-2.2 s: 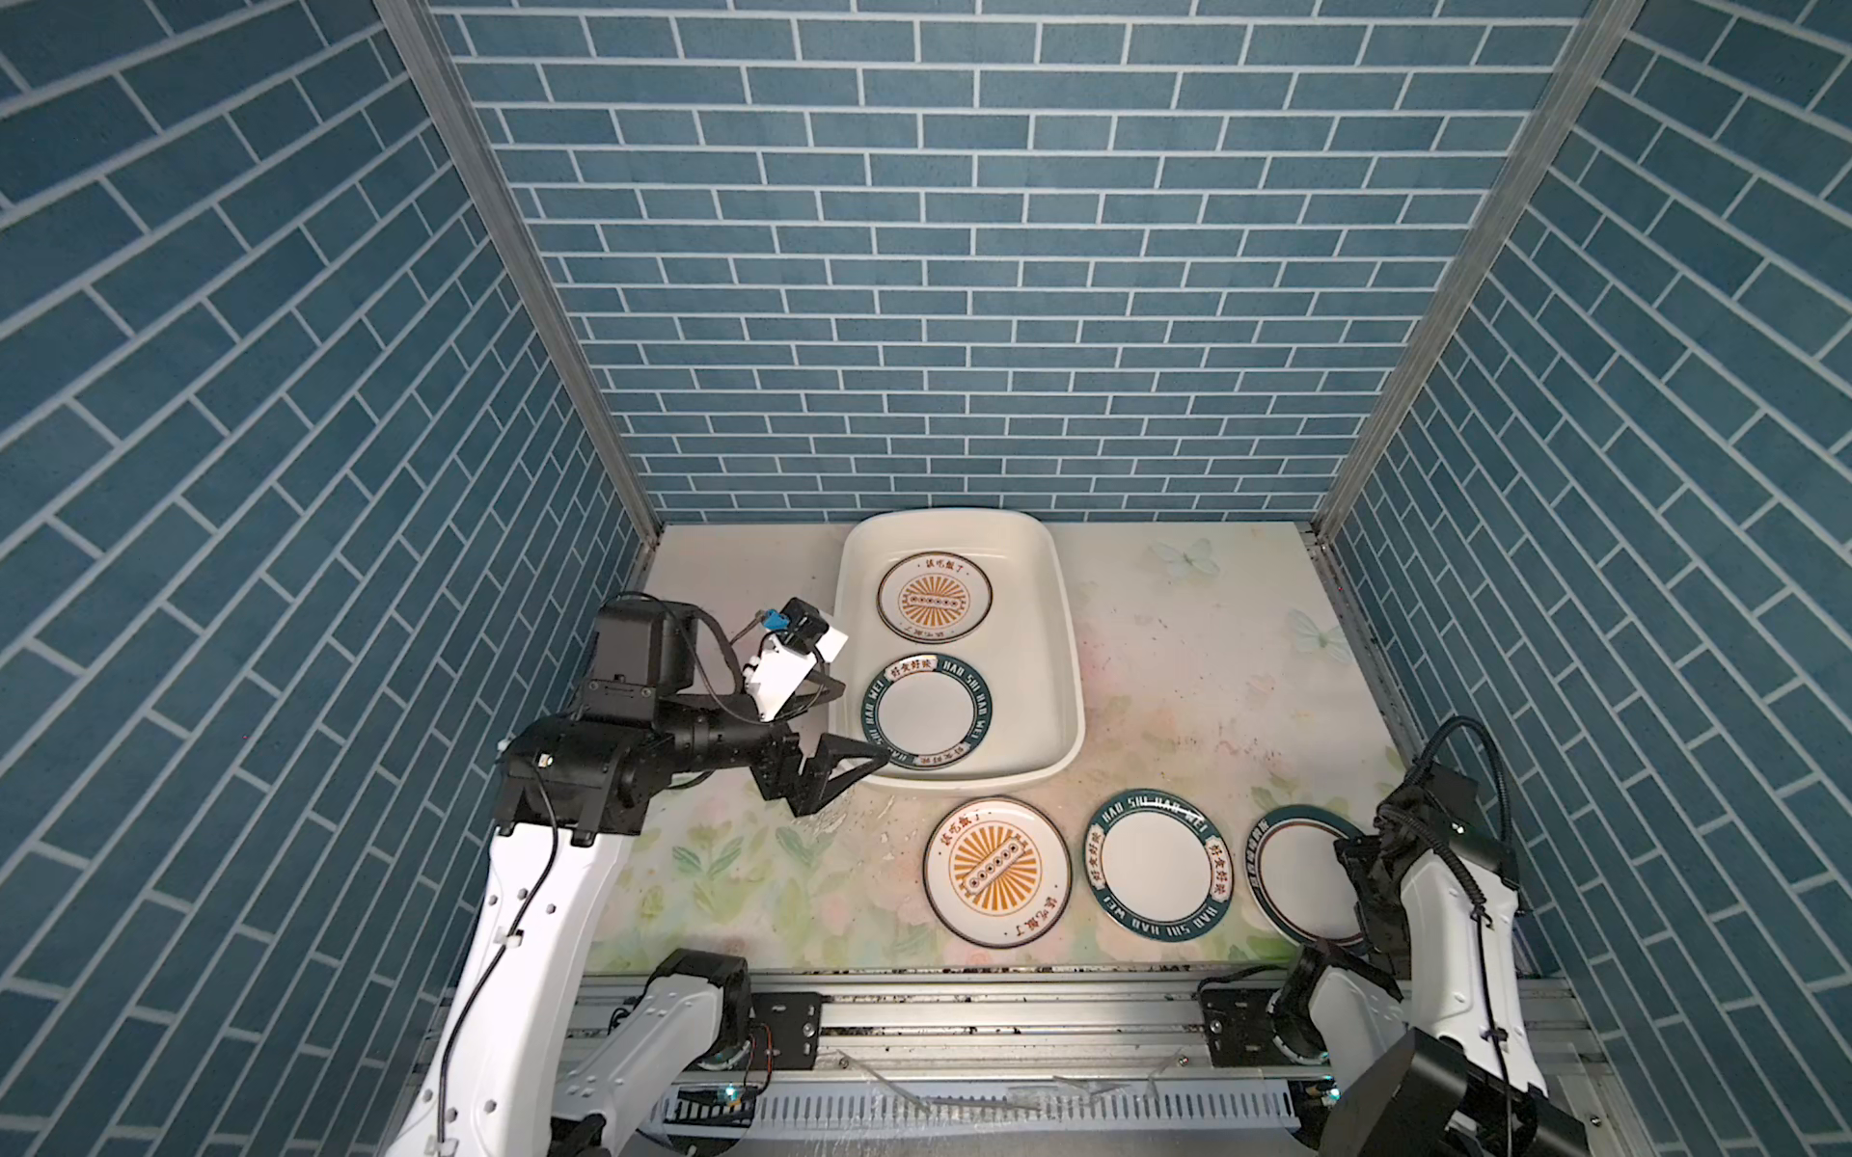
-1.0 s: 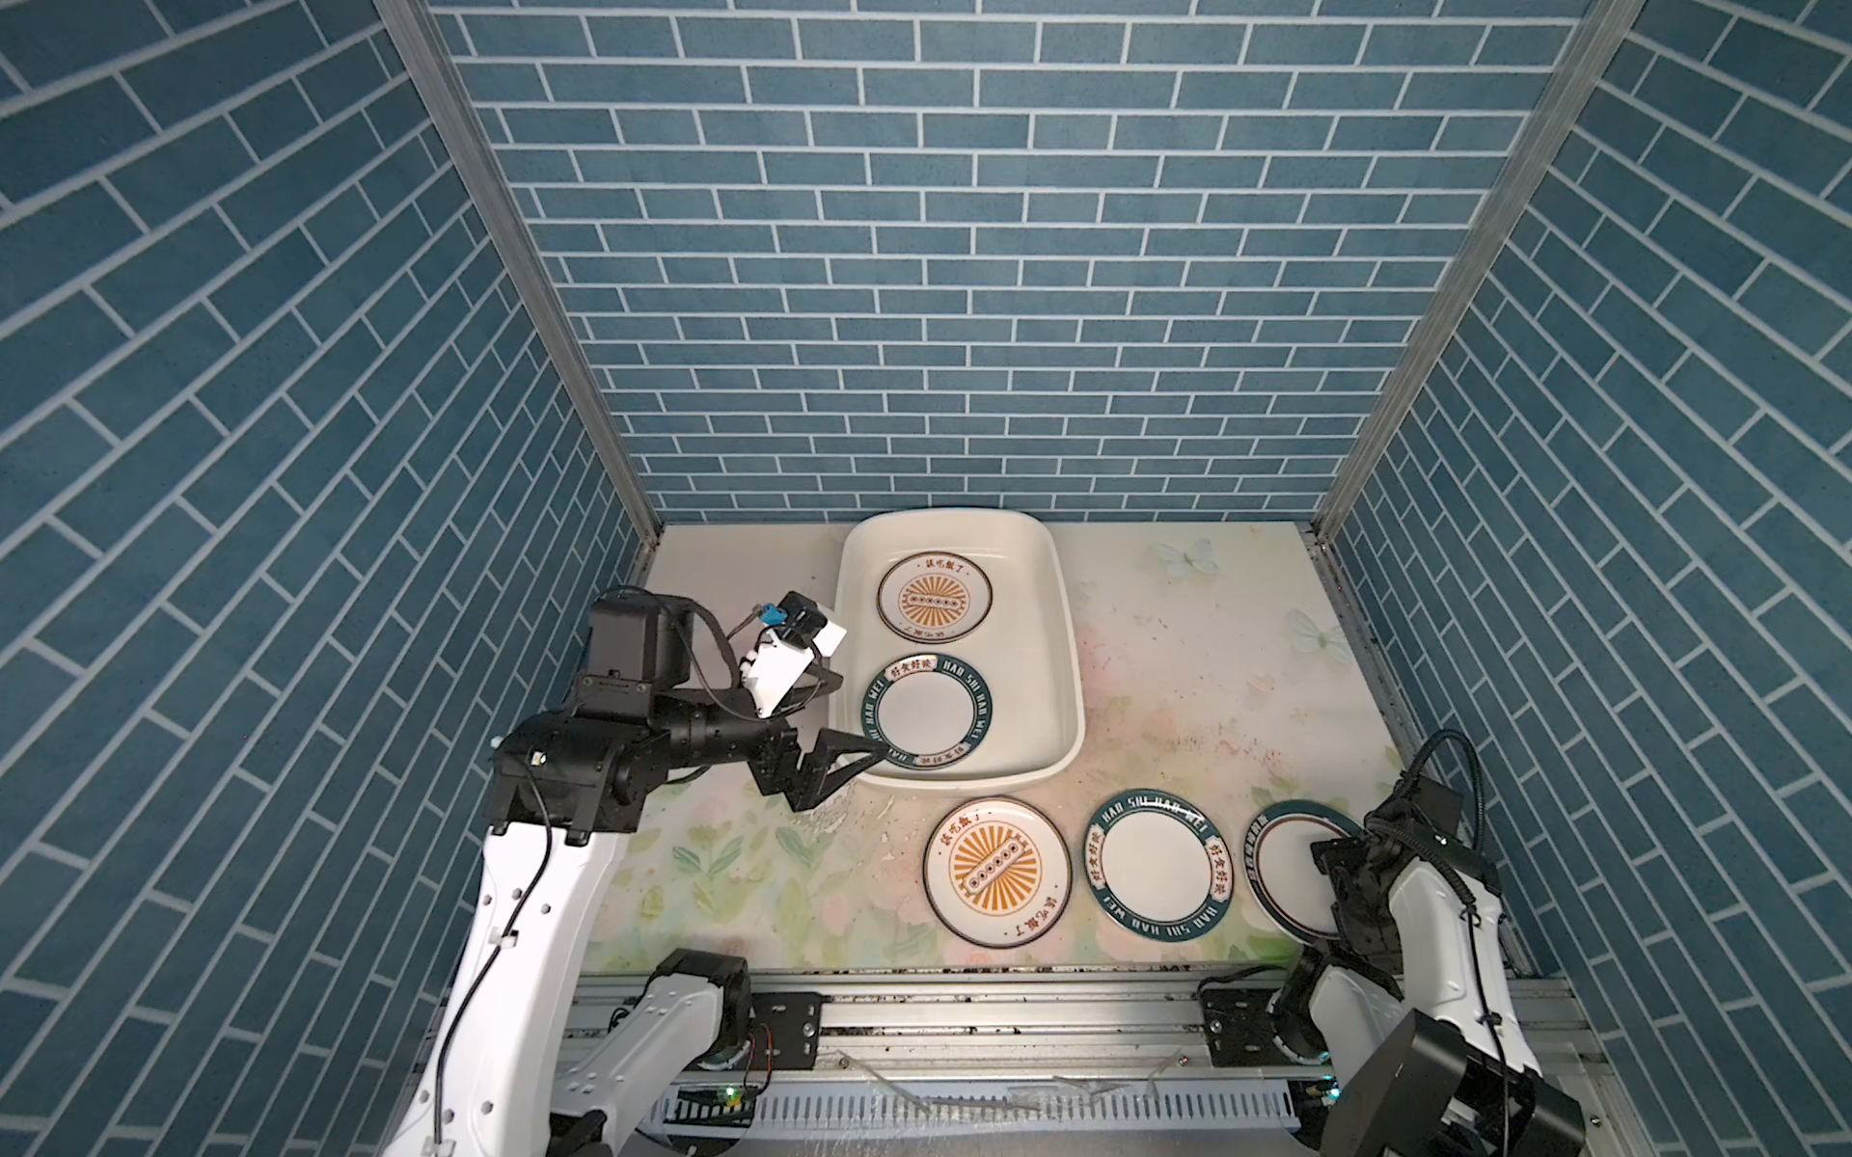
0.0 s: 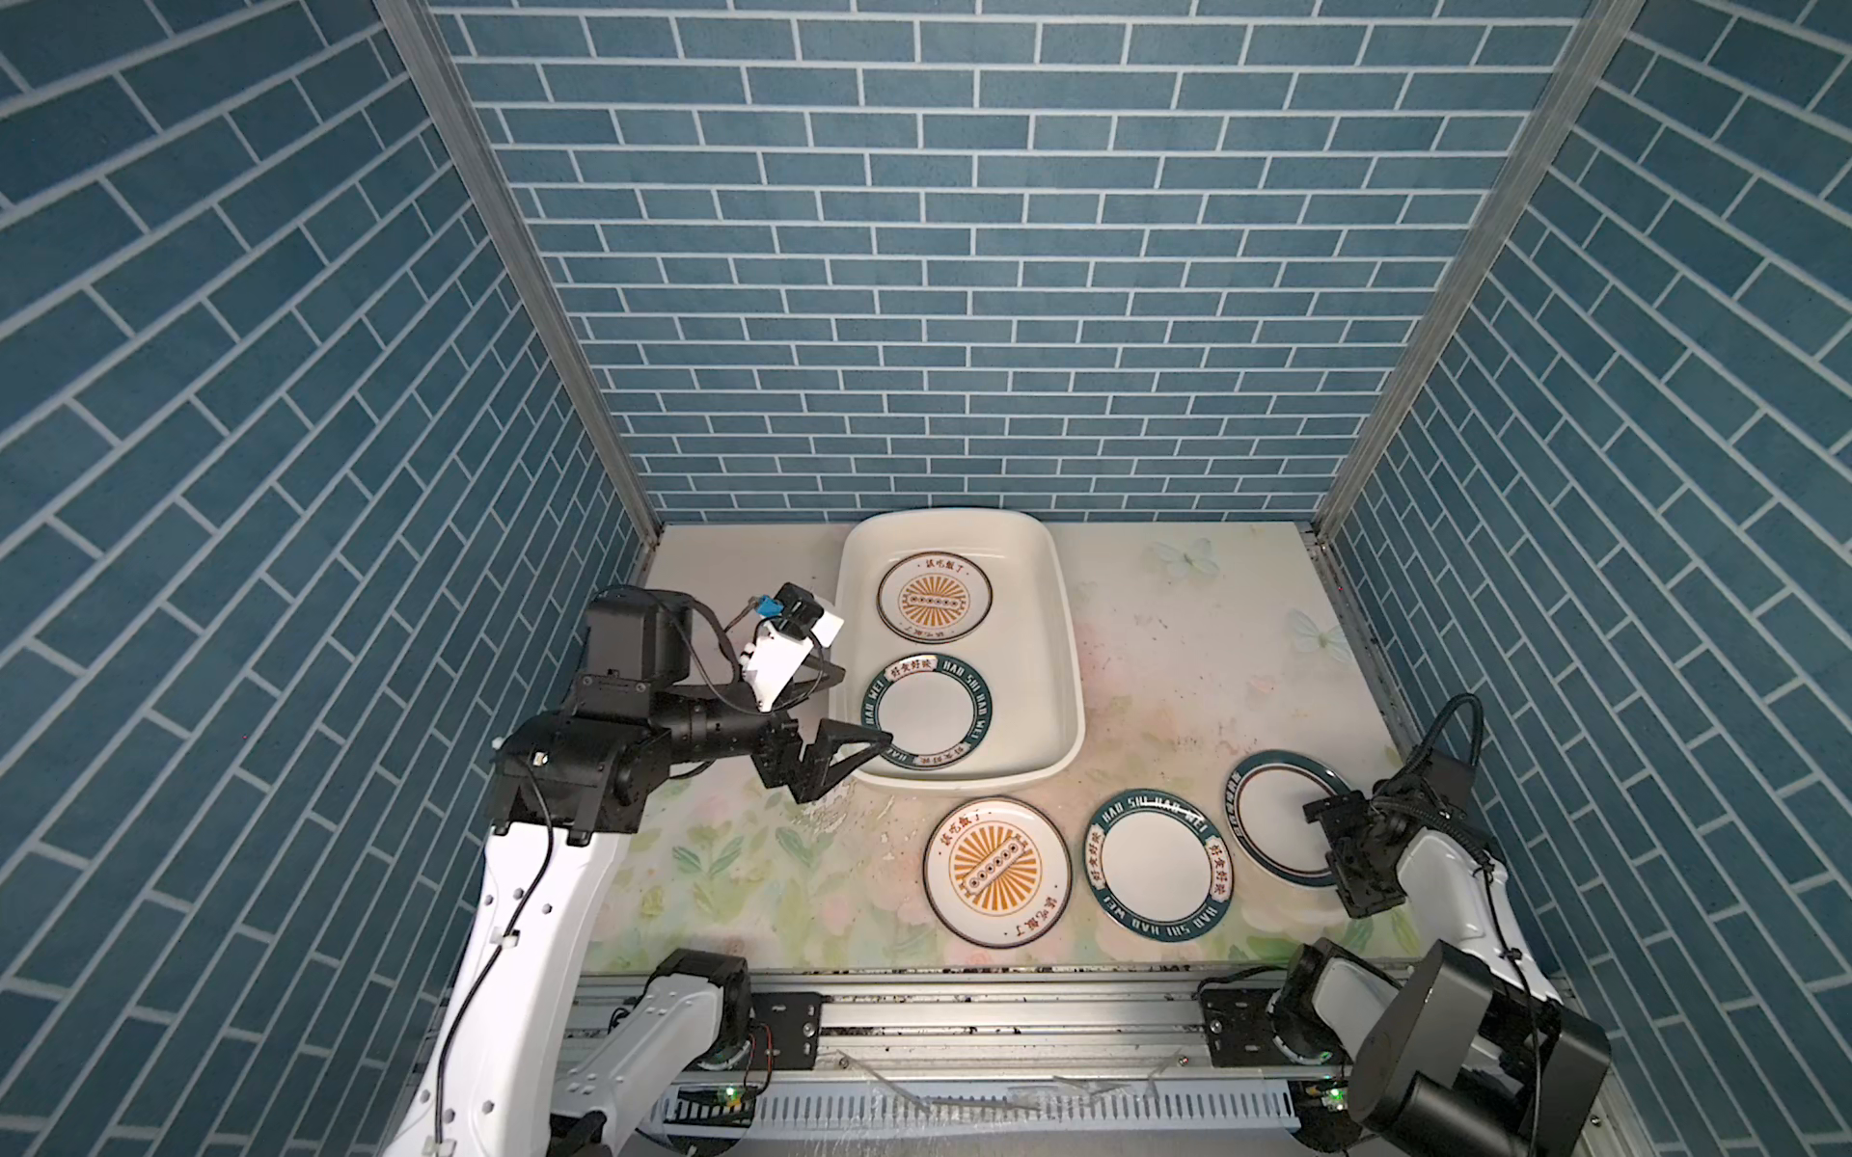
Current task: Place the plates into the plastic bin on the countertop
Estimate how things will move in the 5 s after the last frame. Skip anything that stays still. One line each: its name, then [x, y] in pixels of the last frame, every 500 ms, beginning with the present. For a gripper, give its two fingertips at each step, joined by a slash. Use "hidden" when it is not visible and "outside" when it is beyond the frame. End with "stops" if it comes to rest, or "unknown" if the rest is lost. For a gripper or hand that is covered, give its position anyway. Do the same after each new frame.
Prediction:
white plate with green and red rim: [1291, 816] [1258, 767] [1235, 737] [1232, 730] [1230, 726] [1230, 726] [1228, 724] [1218, 717] [1220, 702] [1228, 677] [1227, 644]
robot's right gripper: [1310, 822]/[1337, 886] [1274, 782]/[1300, 831] [1248, 755]/[1271, 794] [1251, 756]/[1267, 785] [1250, 768]/[1259, 787] [1250, 775]/[1256, 789] [1250, 777]/[1253, 785] [1249, 766]/[1251, 770] [1253, 750]/[1254, 753] [1263, 726]/[1264, 728] [1270, 692]/[1271, 694]

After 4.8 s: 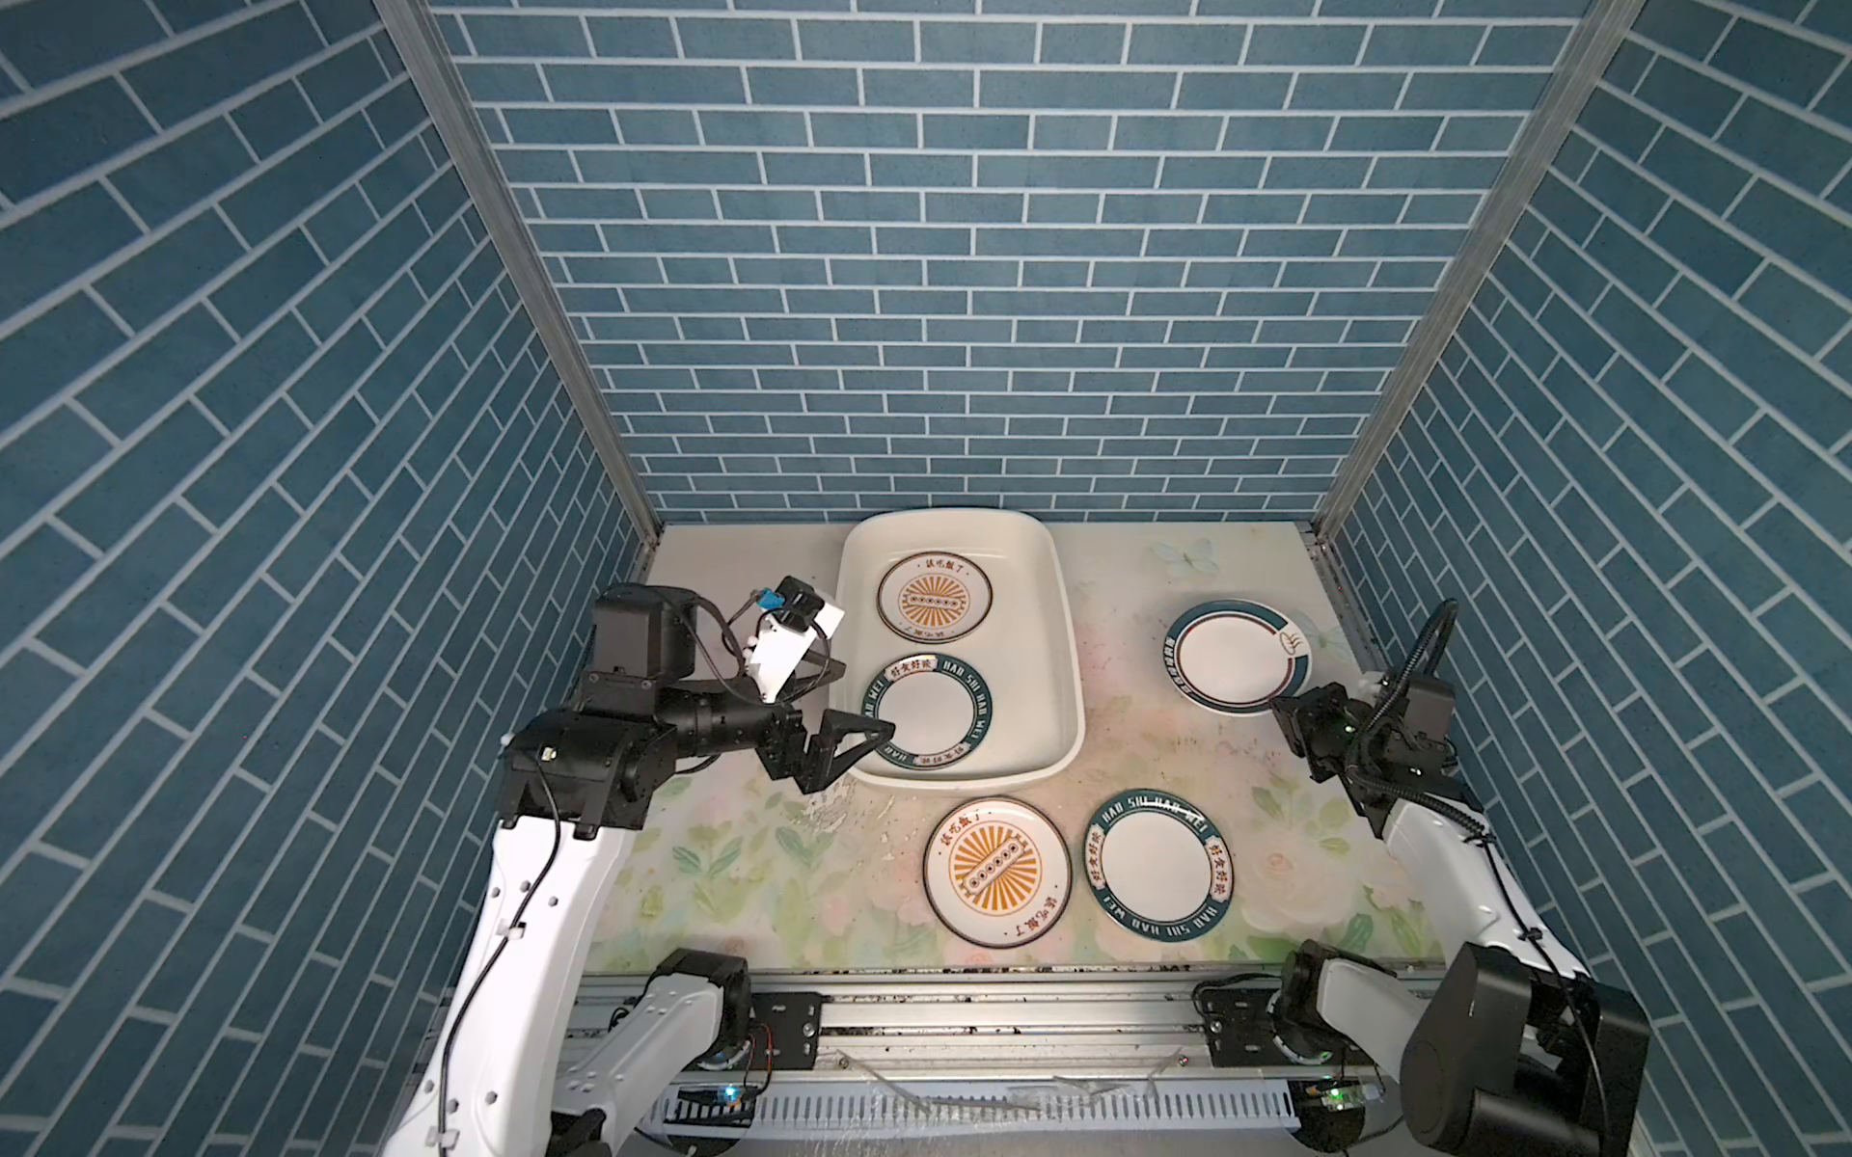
white plate with green and red rim: [1236, 657] [1211, 619] [1153, 580] [1060, 552] [963, 551] [937, 572] [934, 578] [932, 580] stops
robot's right gripper: [1272, 701]/[1273, 703] [1257, 661]/[1258, 663] [1213, 616]/[1214, 619] [1103, 573]/[1104, 575] [1006, 572]/[1008, 573] [982, 591]/[984, 593] [976, 598]/[977, 599] [972, 599]/[973, 601] [970, 608]/[972, 609] stops

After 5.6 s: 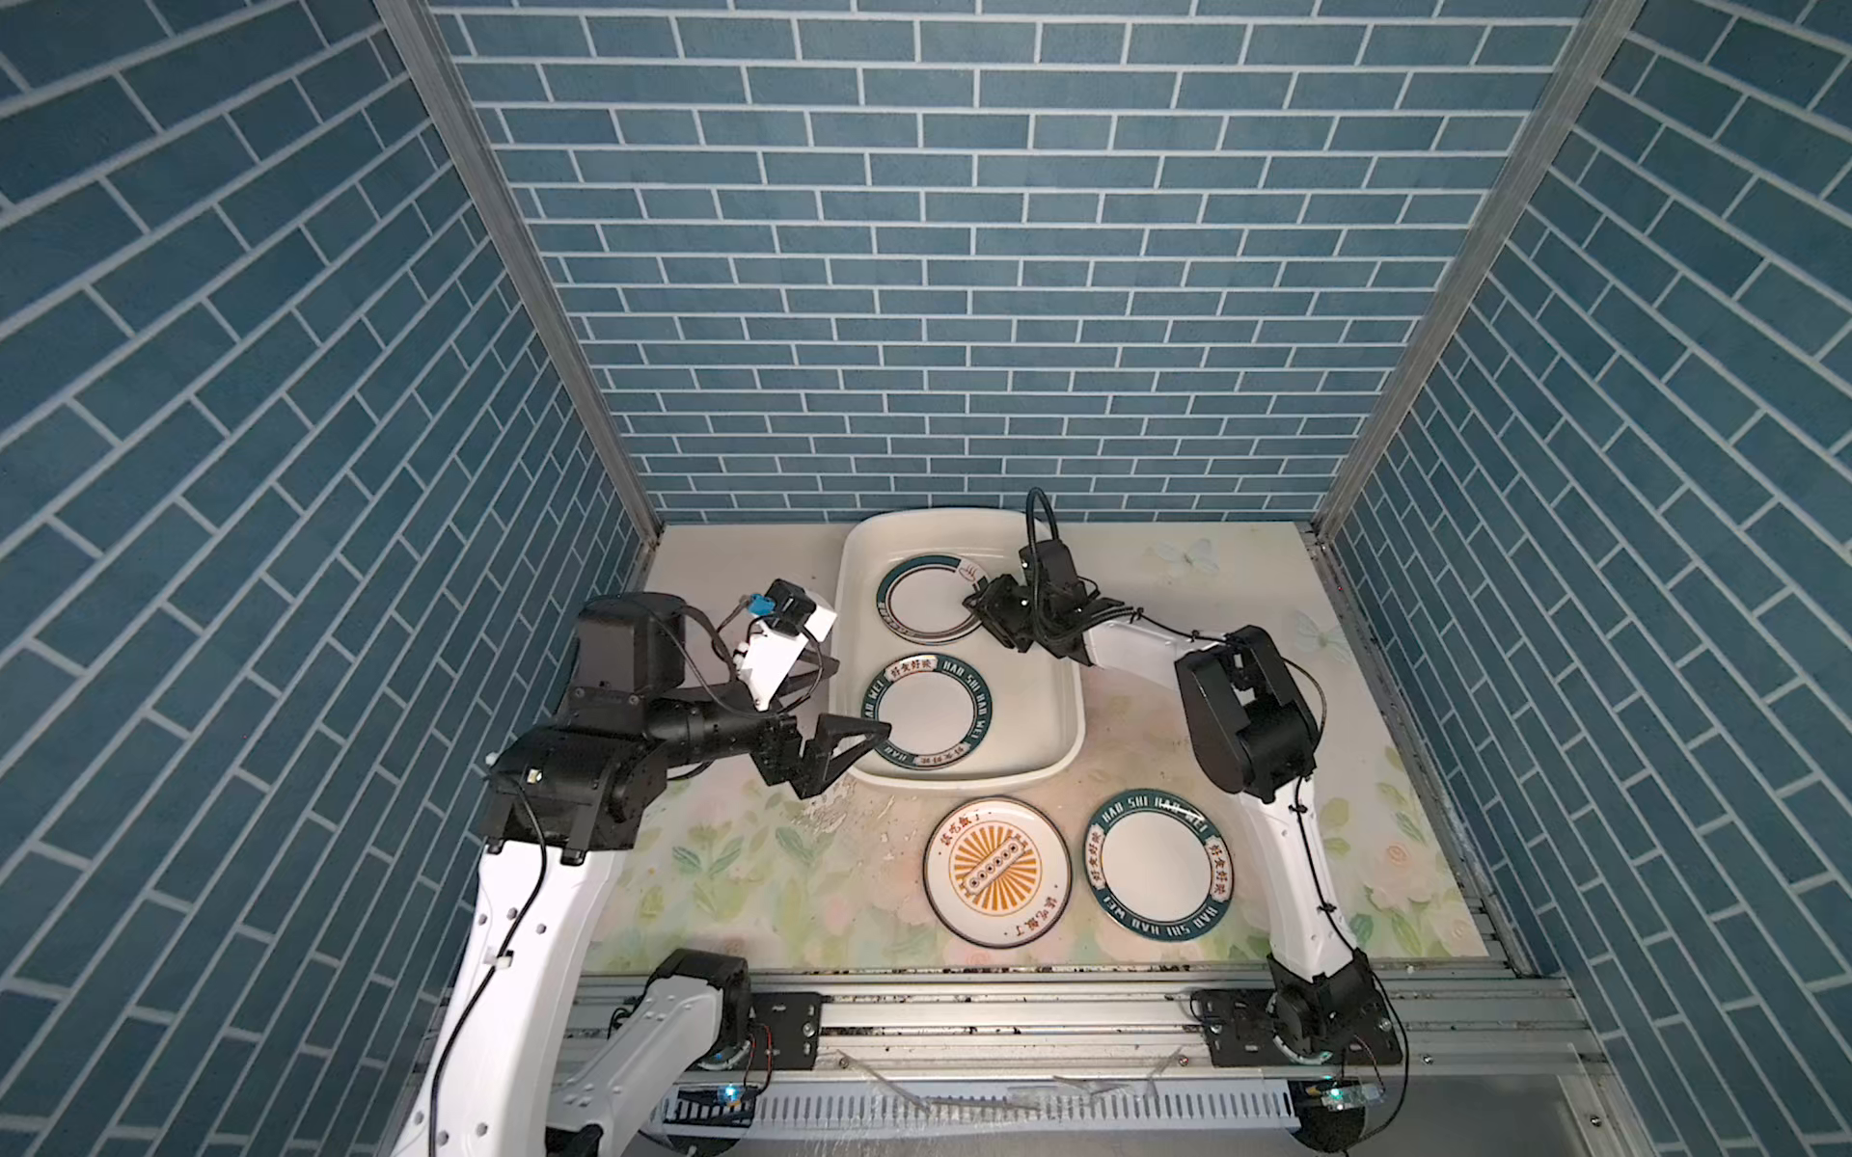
robot's right gripper: [964, 602]/[978, 618] [971, 600]/[990, 618] [972, 594]/[993, 612] [975, 608]/[995, 626] [977, 597]/[999, 611] [1113, 576]/[1142, 582] [1242, 797]/[1285, 824] [1213, 873]/[1252, 906] [1199, 892]/[1231, 922] [1195, 877]/[1216, 900] [1194, 862]/[1210, 880]

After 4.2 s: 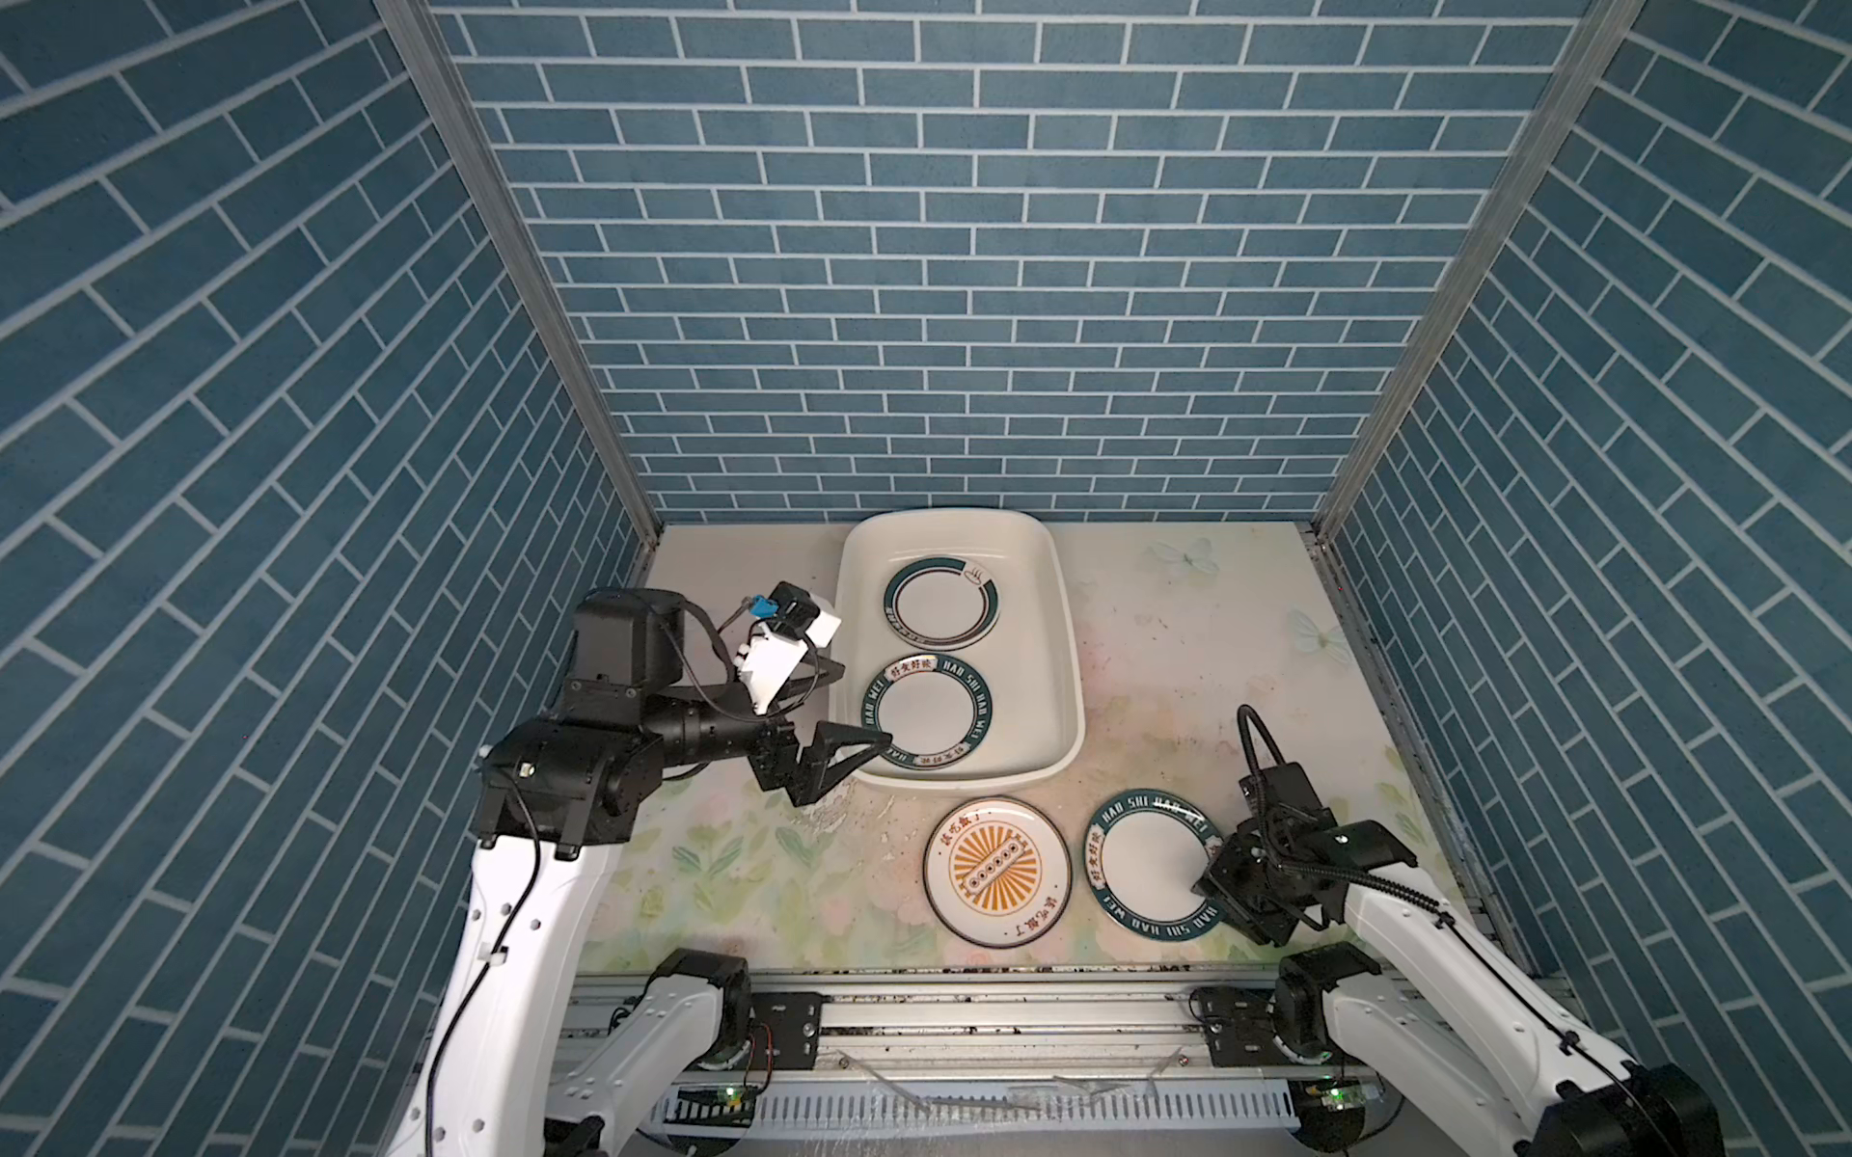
plate with lettered green rim: [1157, 865] [1143, 850] [1140, 845] [1140, 845] [1140, 845] [1139, 833] [1136, 827] [1136, 821] [1143, 815] [1156, 799] [1174, 776]
robot's right gripper: [1195, 890]/[1223, 918] [1193, 865]/[1213, 887] [1195, 866]/[1209, 883] [1195, 875]/[1208, 889] [1194, 877]/[1202, 887] [1198, 866]/[1203, 872] [1197, 855]/[1200, 858] [1198, 847]/[1200, 850] [1201, 842]/[1203, 845] [1211, 808]/[1214, 810] [1238, 791]/[1240, 793]

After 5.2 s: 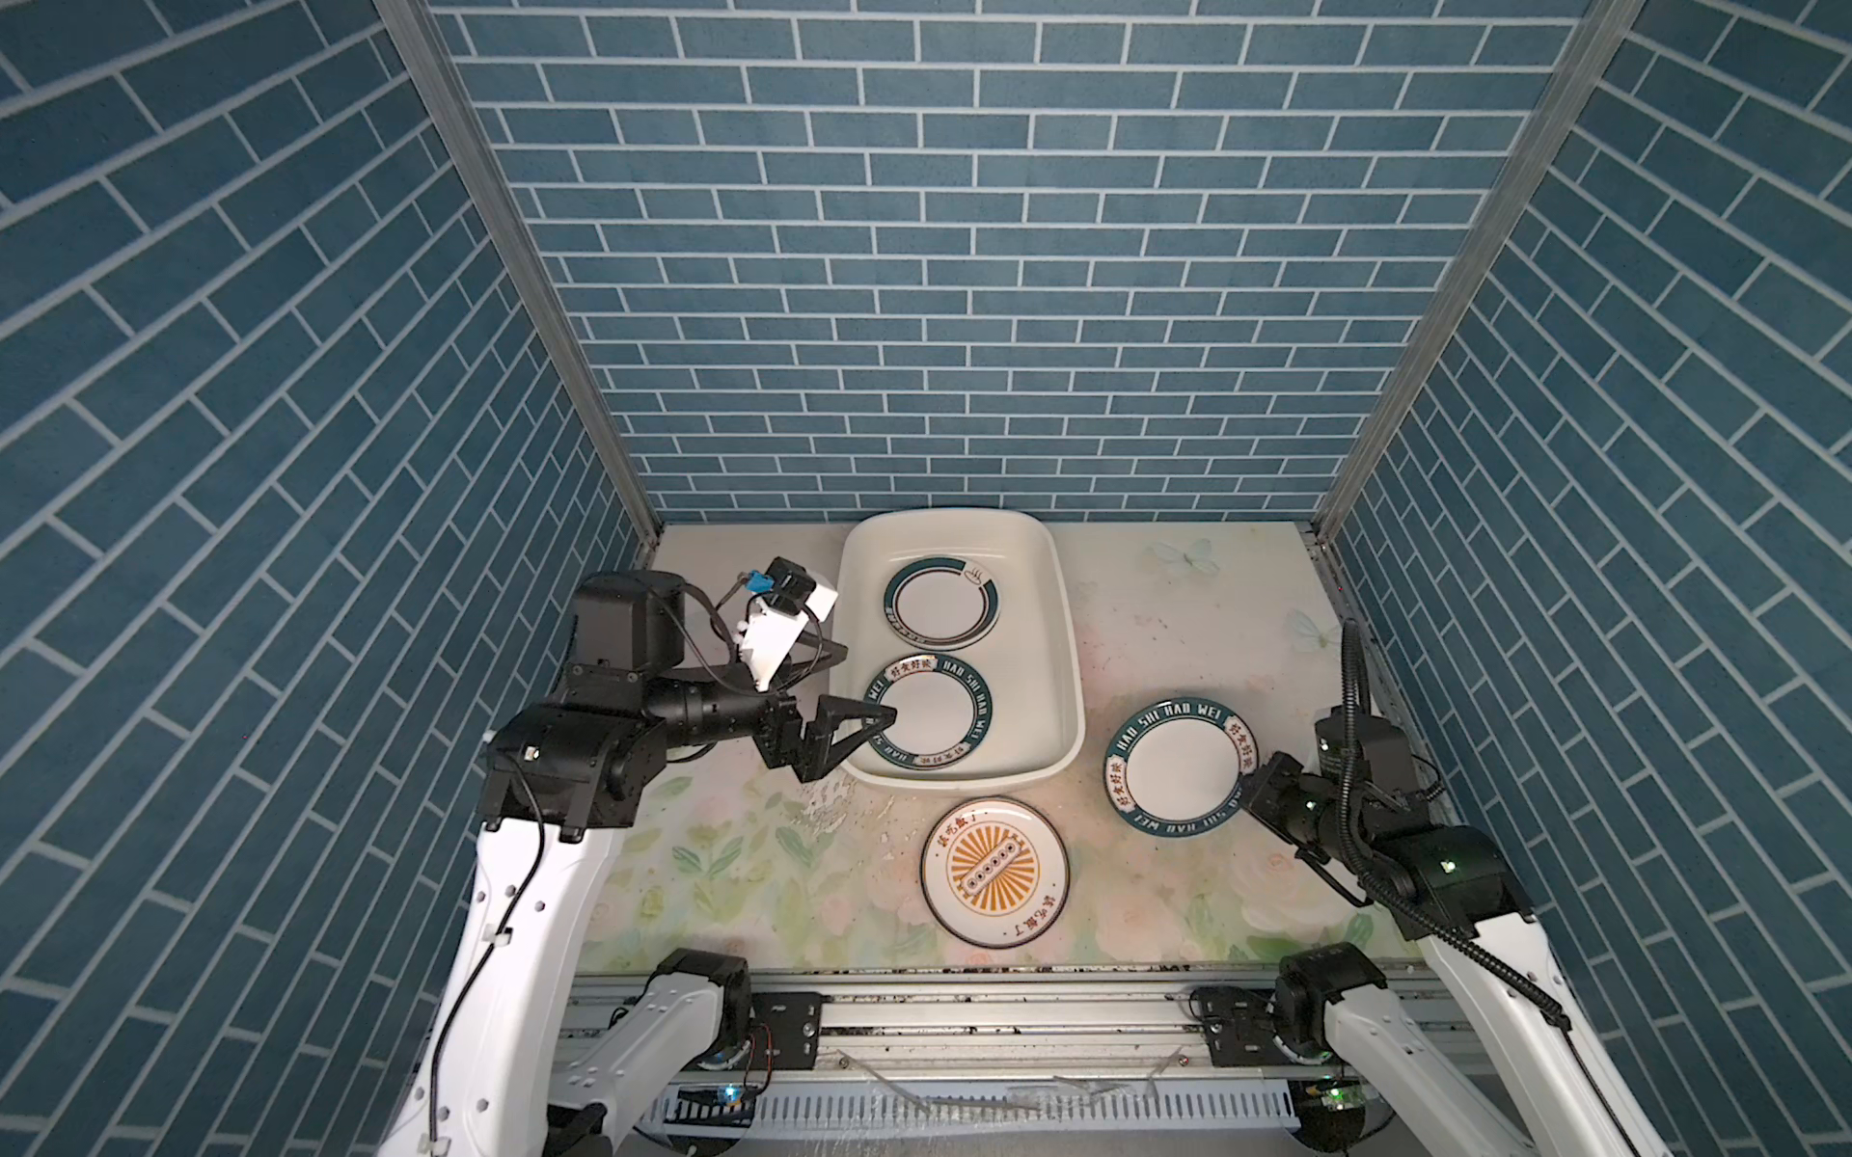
plate with lettered green rim: [1181, 767] [1179, 729] [1162, 682] [1118, 637] [1038, 628] [973, 653] [951, 675] [931, 695] [929, 707] stops
robot's right gripper: [1246, 781]/[1248, 784] [1251, 741]/[1254, 743] [1232, 681]/[1235, 682] [1192, 639]/[1195, 640] [1095, 616]/[1097, 617] [1009, 645]/[1011, 646] [983, 656]/[985, 656] [979, 678]/[981, 678] [980, 688]/[983, 689] [983, 693]/[989, 695] [984, 707]/[995, 710]

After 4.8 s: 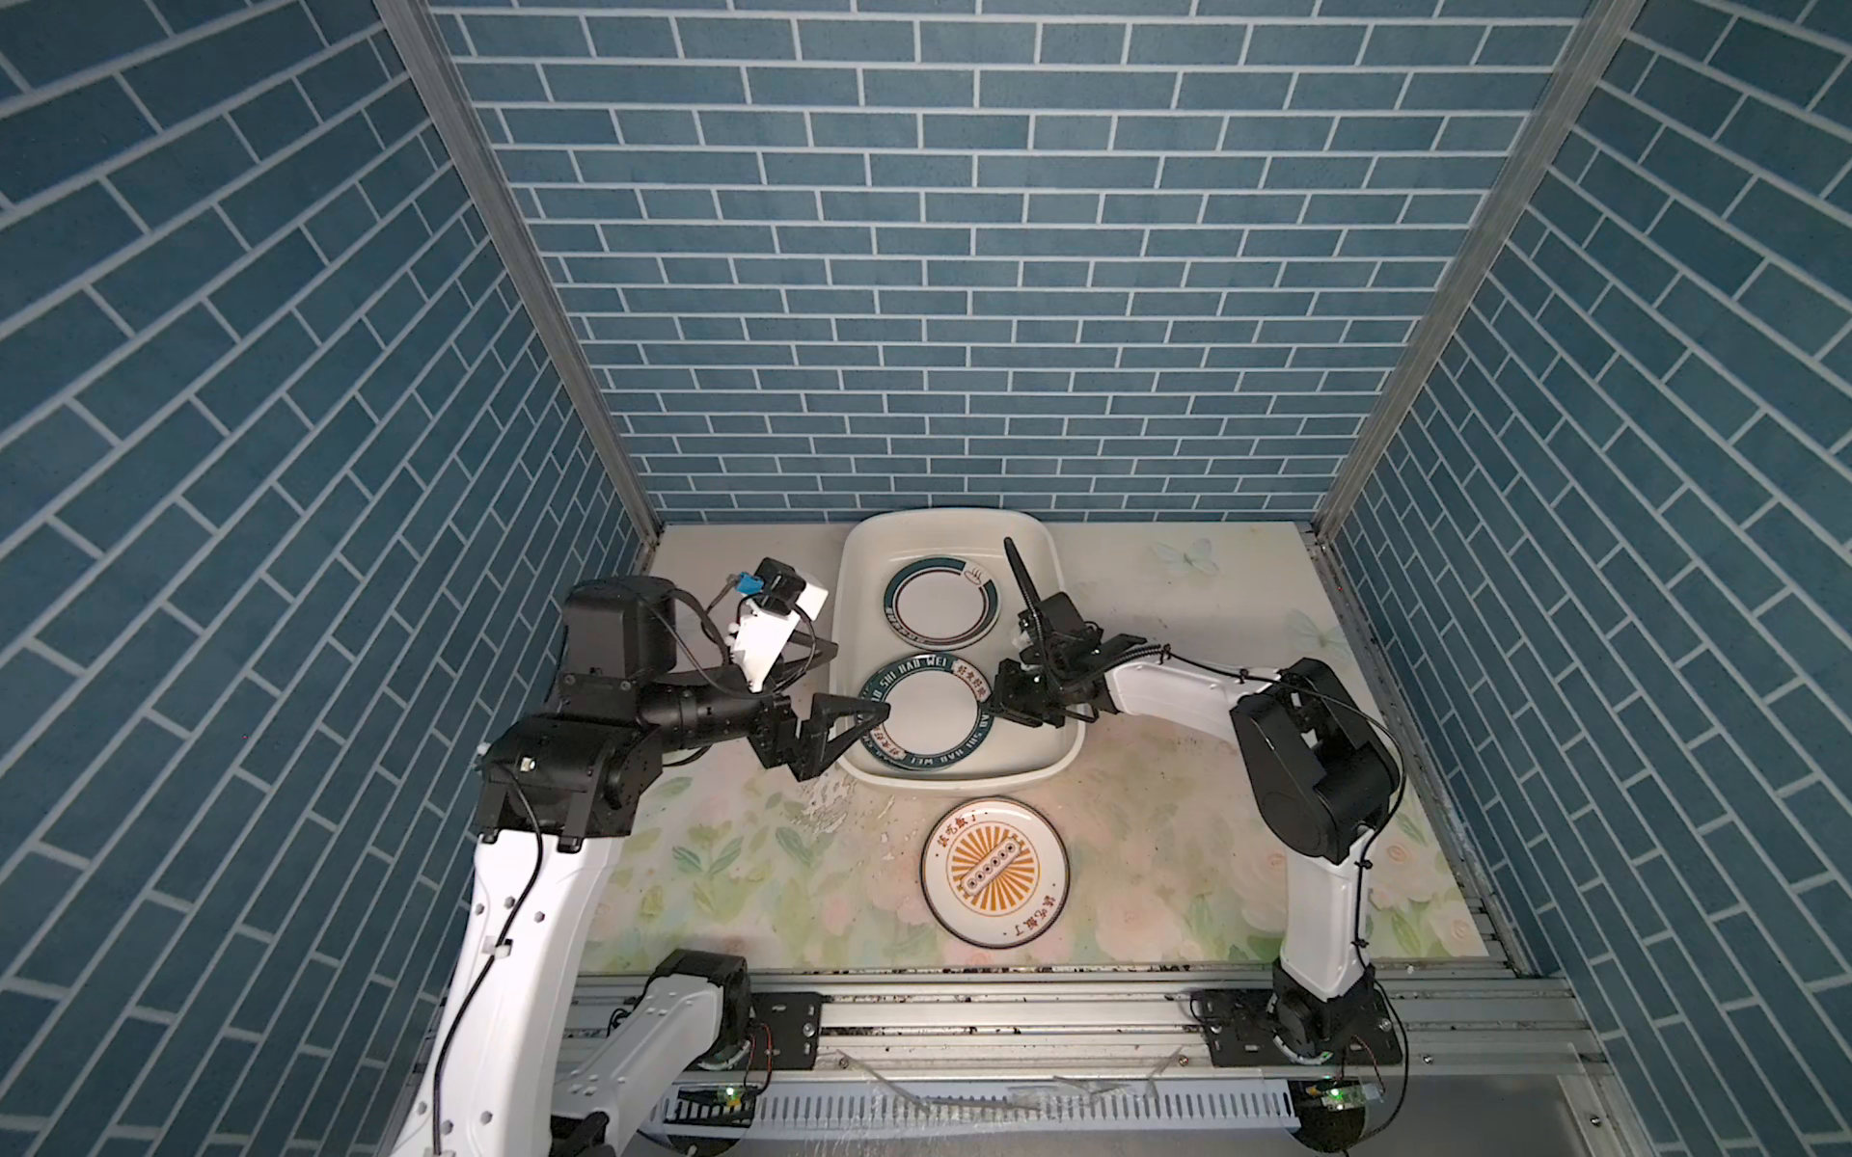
robot's right gripper: [986, 707]/[994, 710] [980, 705]/[993, 709] [974, 701]/[990, 706] [976, 701]/[992, 706] [975, 703]/[990, 707] [991, 665]/[1010, 667] [1112, 692]/[1134, 696] [1141, 791]/[1163, 797] [1095, 850]/[1116, 857] [1075, 864]/[1095, 871] [1058, 864]/[1076, 871]

